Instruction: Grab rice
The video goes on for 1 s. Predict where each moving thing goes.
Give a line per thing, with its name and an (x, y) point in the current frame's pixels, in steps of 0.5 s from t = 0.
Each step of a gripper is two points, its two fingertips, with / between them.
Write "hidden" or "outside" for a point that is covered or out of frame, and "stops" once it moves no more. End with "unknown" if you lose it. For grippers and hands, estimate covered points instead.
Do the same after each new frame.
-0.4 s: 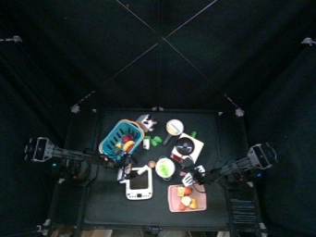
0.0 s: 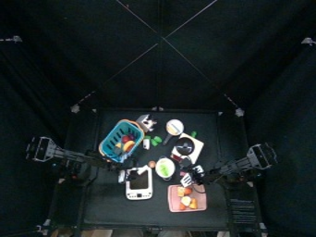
robot's left gripper: (140, 168)/(138, 179) (143, 166)/(142, 177) (144, 165)/(143, 175)

